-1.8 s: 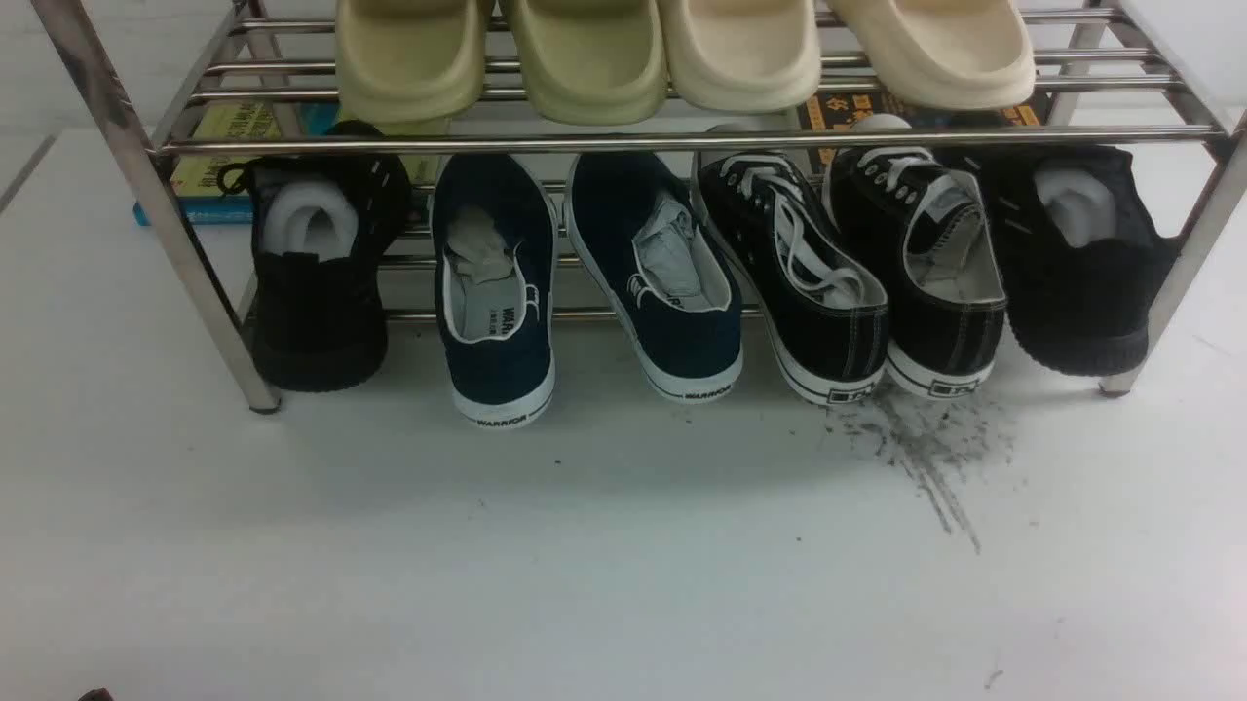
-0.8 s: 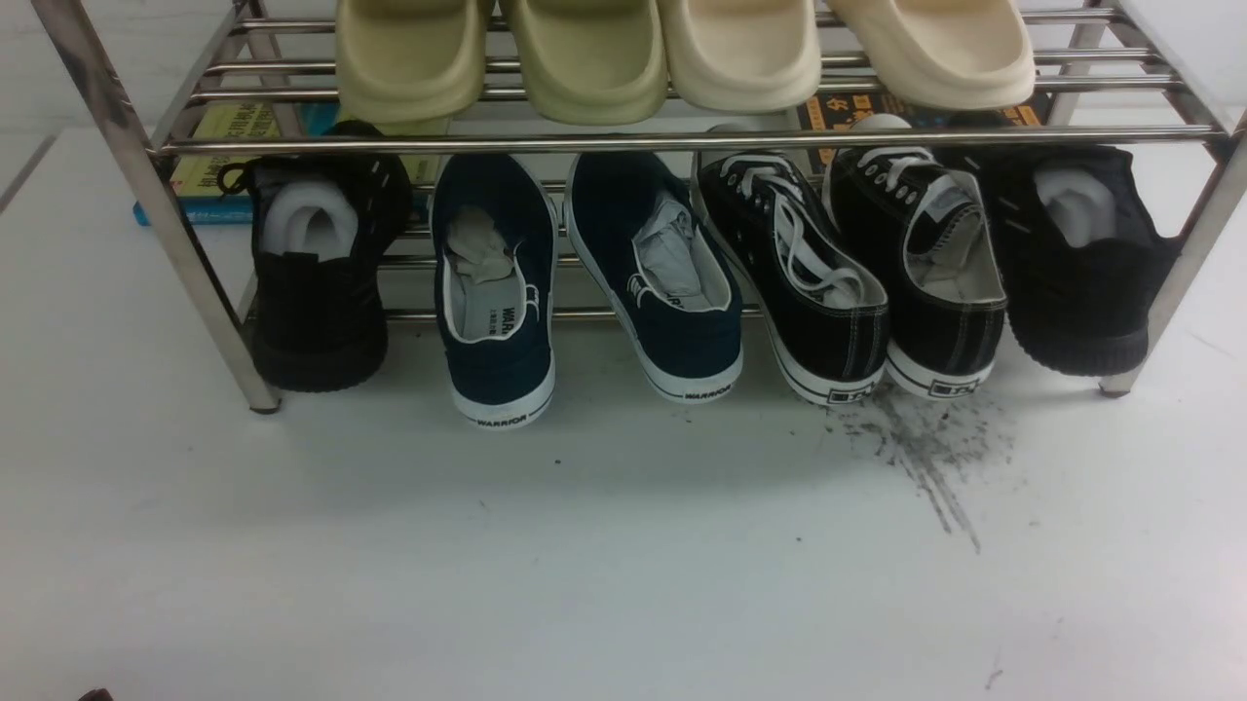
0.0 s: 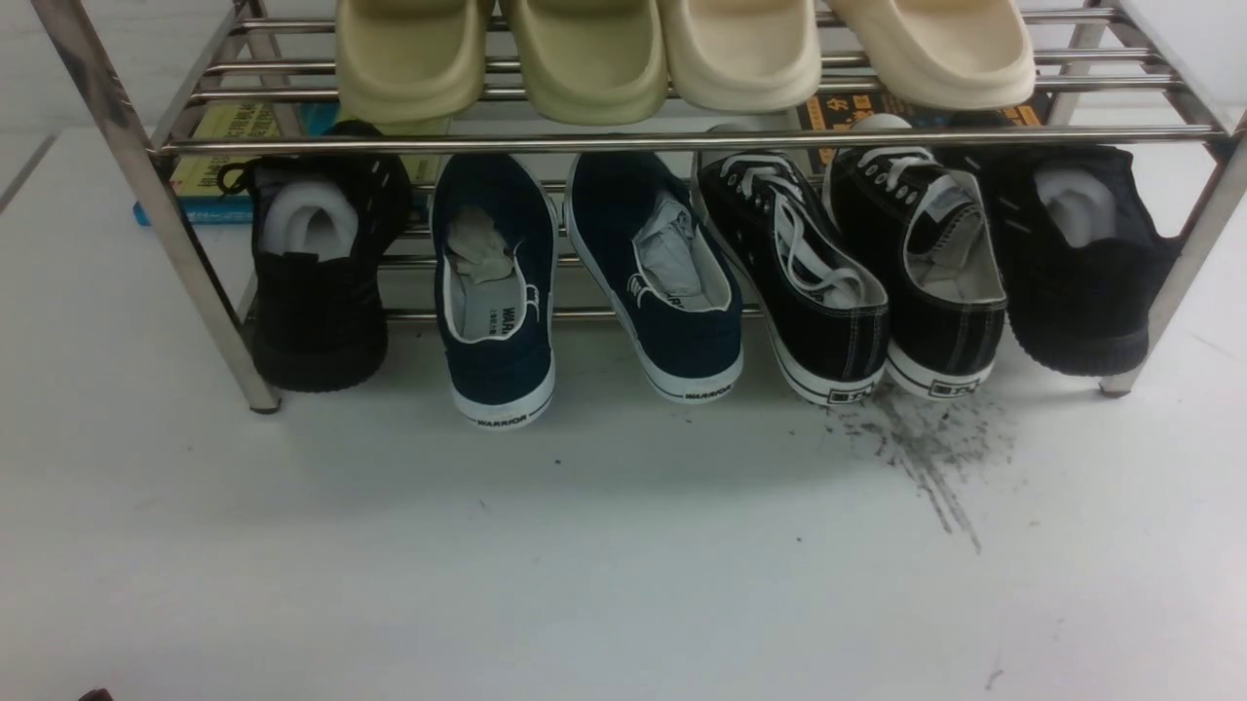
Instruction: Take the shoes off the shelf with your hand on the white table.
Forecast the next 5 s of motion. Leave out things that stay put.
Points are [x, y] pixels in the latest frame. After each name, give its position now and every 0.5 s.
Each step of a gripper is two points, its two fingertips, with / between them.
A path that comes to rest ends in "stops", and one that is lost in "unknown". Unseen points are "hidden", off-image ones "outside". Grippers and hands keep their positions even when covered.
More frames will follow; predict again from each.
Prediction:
black canvas sneaker with white laces: [918, 261] [918, 261] [918, 261] [918, 261] [918, 261] [919, 260] [947, 254] [1015, 297] [1087, 422] [1059, 604] [848, 643]
right gripper: outside outside [1177, 526]/[1171, 495] [1055, 418]/[1070, 390] [933, 310]/[969, 285] [858, 247]/[895, 227] [886, 234]/[906, 220] [933, 210]/[951, 197] outside outside [853, 699]/[877, 685]

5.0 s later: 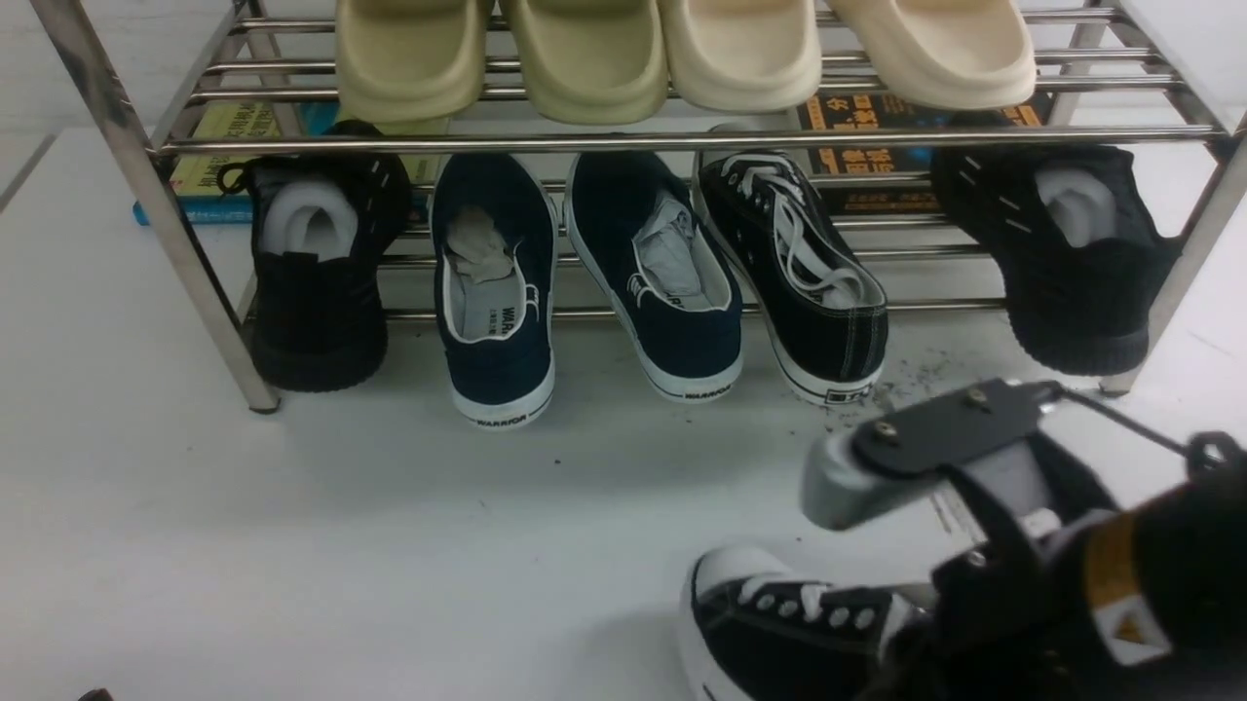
black canvas sneaker with white laces: [848, 643] [772, 582] [741, 576] [722, 573] stops
black canvas sneaker with white laces: [797, 269] [797, 269] [797, 269] [797, 269] [797, 269] [797, 269] [797, 269] [797, 269] [799, 273] [947, 273] [1070, 500]
right gripper: [853, 699]/[877, 685] [631, 648]/[709, 627] [597, 627]/[690, 615] [638, 591]/[704, 556] [884, 569]/[929, 503] [969, 479]/[1009, 418] [805, 333]/[855, 302] [731, 314]/[798, 283] [719, 354]/[783, 315] [832, 310]/[896, 275] [1030, 537]/[1081, 500]

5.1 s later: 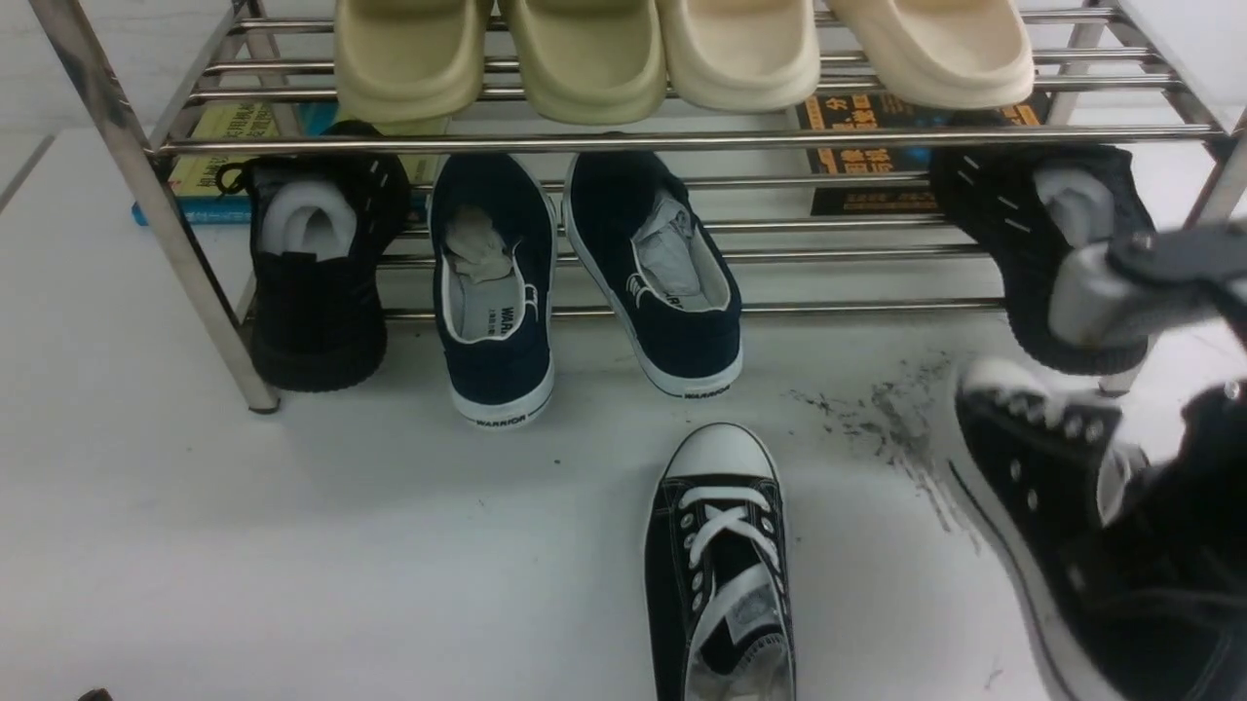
black canvas sneaker with white laces: [1095, 545] [985, 576] [914, 546] [900, 552] [900, 554] [883, 556] [865, 558] stops
right gripper: [1070, 582]/[1118, 545] [912, 634]/[964, 602] [881, 606]/[932, 571] [847, 631]/[902, 596] [835, 644]/[894, 609] [790, 658]/[855, 626] [753, 658]/[826, 634] [768, 662]/[837, 626] [964, 569]/[980, 513] outside outside

